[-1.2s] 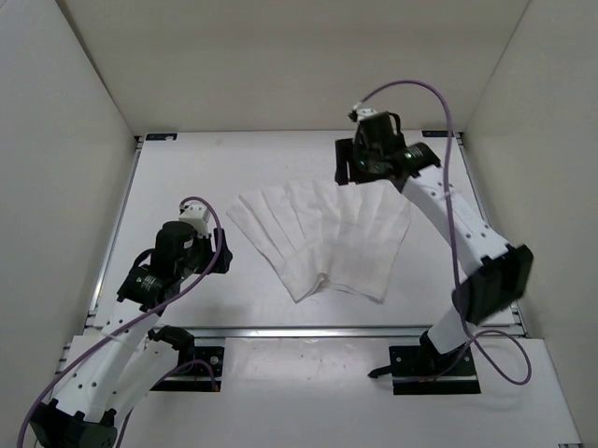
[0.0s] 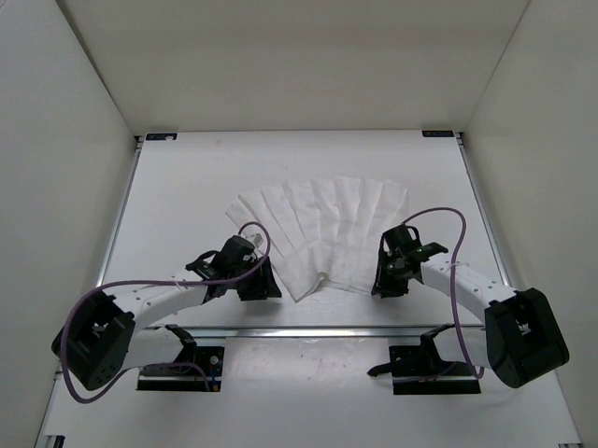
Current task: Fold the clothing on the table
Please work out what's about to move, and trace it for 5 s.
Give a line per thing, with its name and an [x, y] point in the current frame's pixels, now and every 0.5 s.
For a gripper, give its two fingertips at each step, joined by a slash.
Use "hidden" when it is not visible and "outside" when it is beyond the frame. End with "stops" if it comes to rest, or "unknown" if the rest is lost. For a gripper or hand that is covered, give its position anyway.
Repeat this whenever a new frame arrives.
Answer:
white pleated skirt: [325, 234] [325, 230] [324, 226] [315, 197] [306, 166] [297, 146] [300, 226] [304, 241] [309, 246] [302, 234] [298, 222]
left gripper: [266, 299]/[281, 296] [271, 288]/[280, 285] [276, 278]/[279, 274] [265, 242]/[268, 238] [254, 204]/[256, 201] [243, 180]/[246, 176] [249, 276]/[251, 272] [249, 277]/[251, 274] [249, 265]/[251, 261] [245, 251]/[250, 245] [240, 251]/[249, 241]
right gripper: [372, 294]/[382, 297] [371, 288]/[378, 290] [370, 281]/[374, 283] [367, 238]/[370, 241] [364, 194]/[367, 197] [360, 162]/[363, 166] [358, 260]/[361, 263] [361, 270]/[364, 273] [365, 265]/[367, 269] [359, 243]/[365, 247] [354, 229]/[367, 236]

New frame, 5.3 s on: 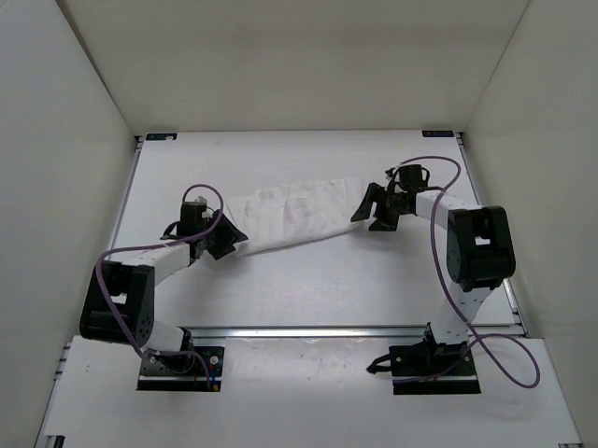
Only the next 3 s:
white pleated skirt: [295, 214] [296, 212] [323, 215] [314, 218] [302, 221] stops
left gripper: [236, 250]/[249, 238] [241, 251]/[251, 242] [271, 251]/[274, 247] [275, 252]/[278, 248] [279, 253]/[282, 249] [278, 254]/[282, 249] [266, 253]/[273, 246]
right gripper: [350, 220]/[368, 230] [351, 218]/[362, 225] [382, 217]/[388, 221] [340, 226]/[346, 229] [295, 235]/[300, 237] [282, 231]/[287, 232] [288, 204]/[292, 207]

